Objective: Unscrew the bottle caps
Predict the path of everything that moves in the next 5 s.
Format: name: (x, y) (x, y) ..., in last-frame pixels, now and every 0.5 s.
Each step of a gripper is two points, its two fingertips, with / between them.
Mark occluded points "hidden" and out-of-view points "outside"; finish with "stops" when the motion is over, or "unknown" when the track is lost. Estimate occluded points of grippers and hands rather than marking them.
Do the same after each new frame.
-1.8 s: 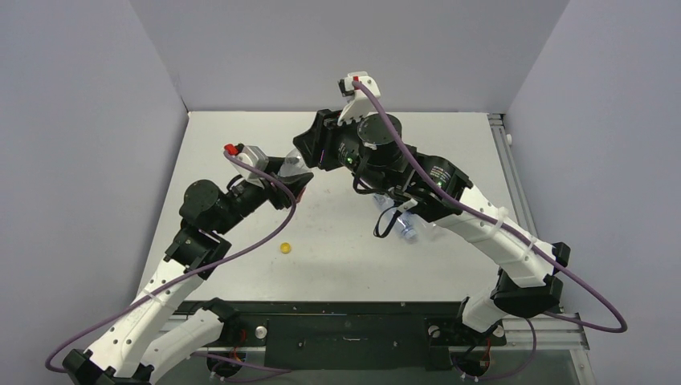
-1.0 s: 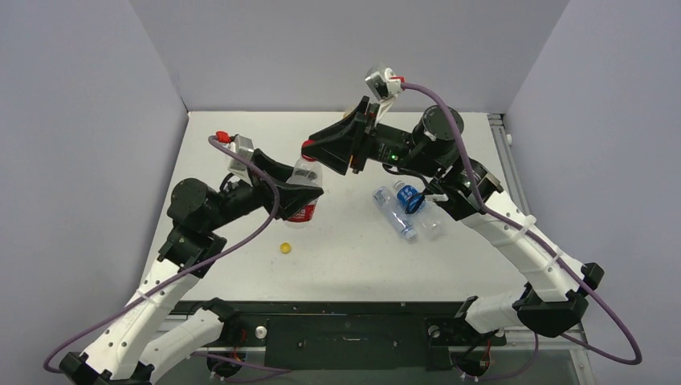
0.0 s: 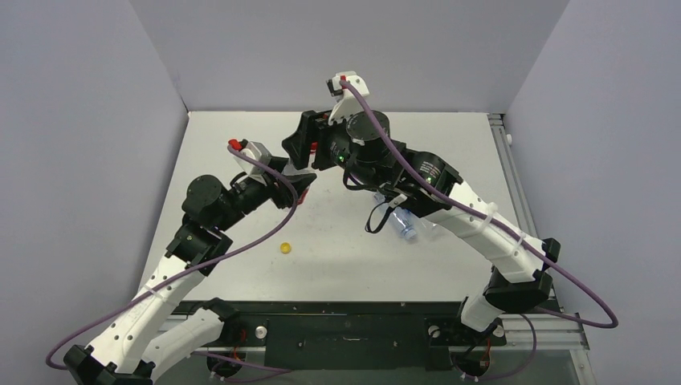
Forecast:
clear bottle with red label: (298, 175) (298, 178) (308, 191) (304, 184) (298, 180) (304, 189) (316, 203) (311, 191) (307, 186) (319, 178) (328, 172)
red bottle cap: (309, 147) hidden (317, 154) hidden hidden hidden (334, 172) (352, 234) (371, 239) (388, 240) (396, 240)
robot's left gripper: (305, 164)/(315, 174) (304, 165)/(314, 174) (322, 184)/(326, 195) (317, 173)/(323, 184) (307, 167)/(316, 178) (315, 177)/(322, 189) (331, 199)/(332, 210) (322, 181)/(328, 192) (315, 173)/(322, 184) (300, 167)/(322, 192) (264, 189)/(293, 207)
robot's right gripper: (284, 142)/(305, 138) (294, 141)/(303, 140) (302, 160)/(305, 154) (300, 146)/(327, 133) (293, 148)/(301, 146) (299, 160)/(306, 155) (317, 179)/(319, 172) (319, 149)/(339, 132) (302, 152)/(313, 147) (310, 151)/(317, 148) (316, 149)/(322, 146)

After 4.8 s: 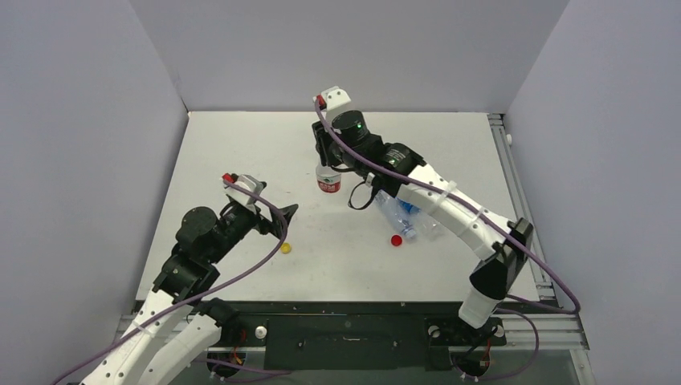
clear bluish water bottle: (394, 213) (394, 213) (394, 213) (394, 213) (394, 213) (393, 214) (391, 216) (381, 213) (349, 199) (321, 205) (316, 218)
white bottle cap: (411, 235) (411, 235) (411, 235) (411, 235) (411, 235) (408, 237) (404, 239) (395, 238) (372, 231) (350, 240) (347, 251)
robot's left gripper: (269, 185)/(298, 204) (264, 193)/(293, 210) (268, 194)/(296, 212) (270, 194)/(297, 213) (274, 195)/(300, 214) (285, 194)/(308, 217) (285, 191)/(309, 215) (286, 187)/(309, 214) (303, 197)/(309, 229) (320, 213)/(317, 227) (323, 211)/(323, 223)
robot's right gripper: (318, 146)/(326, 143) (314, 164)/(320, 161) (316, 163)/(323, 161) (312, 164)/(337, 159) (356, 153)/(383, 153) (379, 202)/(405, 202) (376, 218)/(401, 217) (378, 211)/(392, 210) (341, 198)/(353, 195) (309, 216)/(319, 213) (305, 228)/(316, 225)

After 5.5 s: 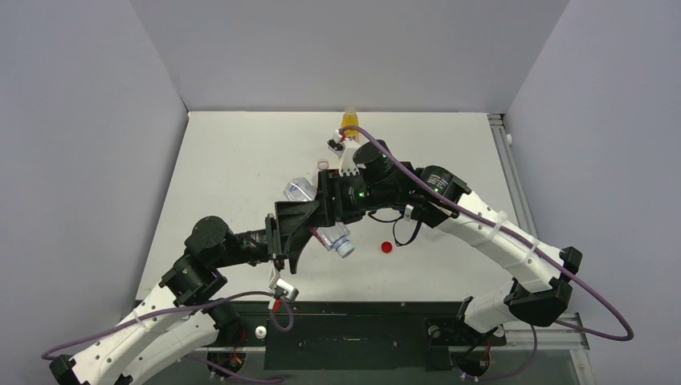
clear bluish water bottle: (317, 216) (318, 237) (318, 235) (318, 233) (311, 199) (306, 184) (306, 185) (306, 191) (306, 195) (307, 207) (305, 193)
white bottle cap: (346, 250) (355, 268) (353, 263) (351, 258) (340, 190) (323, 153) hidden hidden hidden hidden hidden
robot's left gripper: (320, 205)/(323, 221) (298, 178)/(309, 202) (308, 200)/(313, 216) (319, 200)/(320, 208) (311, 187)/(318, 202) (312, 184)/(323, 196) (312, 184)/(326, 200) (316, 170)/(334, 191) (321, 174)/(331, 188) (329, 189)/(331, 204) (322, 172)/(329, 186)
robot's right gripper: (305, 225)/(317, 223) (307, 249)/(318, 242) (305, 247)/(316, 240) (300, 242)/(321, 230) (326, 194)/(354, 180) (311, 162)/(337, 151) (308, 144)/(317, 141) (300, 152)/(309, 149) (299, 154)/(309, 150) (295, 164)/(300, 157) (299, 150)/(327, 129)

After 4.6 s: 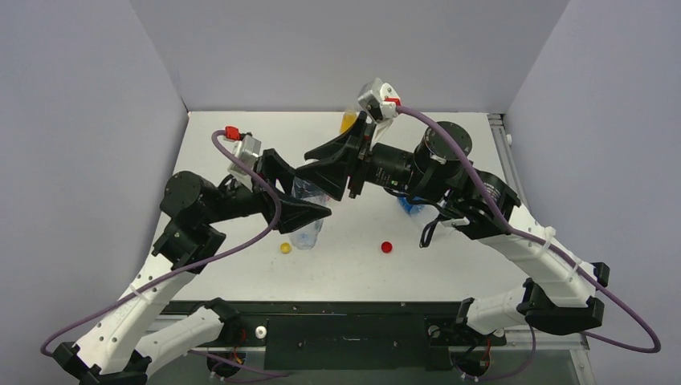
clear bluish water bottle: (308, 211) (304, 186) (302, 184) (303, 183) (303, 183) (303, 183) (302, 185) (312, 199) (314, 205) (308, 187) (305, 188)
robot's left gripper: (330, 192)/(330, 207) (320, 168)/(329, 182) (316, 164)/(327, 178) (317, 165)/(328, 179) (318, 166)/(328, 179) (318, 166)/(328, 179) (319, 166)/(329, 179) (332, 183)/(338, 198) (335, 192)/(338, 209) (323, 169)/(332, 183) (322, 169)/(331, 183)
robot's right gripper: (295, 171)/(302, 160) (297, 132)/(330, 118) (293, 146)/(314, 139) (296, 149)/(313, 144) (297, 144)/(315, 138) (296, 144)/(313, 139) (295, 149)/(305, 146) (301, 171)/(307, 163) (303, 180)/(323, 153) (287, 146)/(318, 135) (296, 149)/(305, 145)

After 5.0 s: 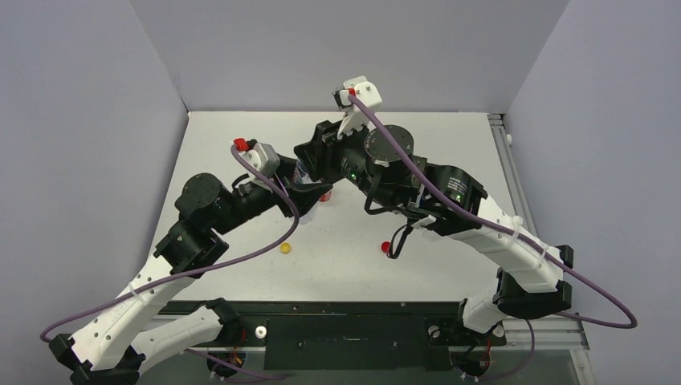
clear bluish water bottle: (305, 188) (312, 216) (311, 198) (307, 188) (309, 198) (313, 217) (309, 191) (304, 185) (311, 211) (315, 211) (309, 188)
white bottle cap: hidden (319, 178) hidden hidden hidden (321, 183) hidden (312, 147) (322, 177) (325, 178) hidden
robot's left gripper: (322, 169)/(331, 183) (337, 202)/(337, 220) (331, 183)/(337, 199) (322, 168)/(331, 183) (326, 173)/(334, 188) (337, 208)/(336, 226) (328, 176)/(335, 192) (320, 165)/(330, 179) (336, 200)/(338, 217) (338, 210)/(337, 229) (328, 170)/(336, 185)
robot's right gripper: (296, 149)/(306, 145) (301, 184)/(304, 174) (302, 166)/(327, 141) (300, 146)/(317, 139) (302, 153)/(311, 148) (308, 192)/(311, 179) (302, 148)/(334, 133) (302, 149)/(311, 146) (309, 183)/(315, 175) (307, 196)/(325, 166) (304, 138)/(337, 124)

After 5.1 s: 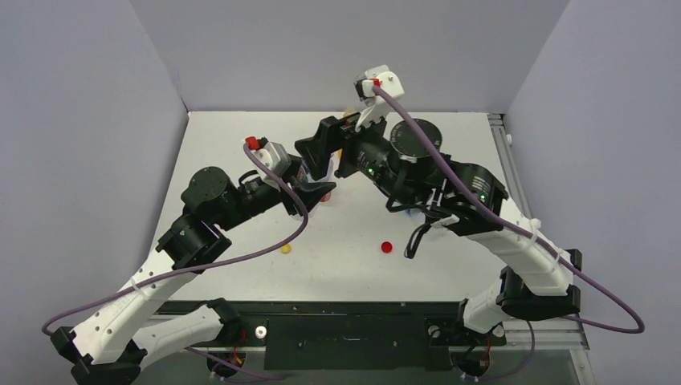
clear bluish water bottle: (308, 182) (308, 183) (315, 191) (318, 213) (302, 205) (296, 198) (295, 193) (301, 196) (306, 202) (320, 199) (347, 187)
white bottle cap: hidden hidden hidden (350, 139) hidden hidden hidden (334, 250) stops
robot's left gripper: (325, 168)/(335, 182) (323, 167)/(333, 181) (332, 179)/(340, 194) (337, 204)/(339, 223) (320, 194)/(326, 212) (308, 181)/(316, 196) (308, 177)/(317, 191) (311, 179)/(320, 193) (323, 190)/(328, 205) (323, 186)/(333, 217) (296, 186)/(317, 215)
robot's right gripper: (297, 143)/(326, 131) (306, 145)/(315, 142) (314, 154)/(321, 151) (352, 134)/(356, 130) (345, 202)/(351, 200) (325, 238)/(331, 236) (313, 247)/(334, 238) (344, 173)/(368, 166) (311, 177)/(328, 162) (304, 178)/(311, 173) (351, 159)/(360, 156)

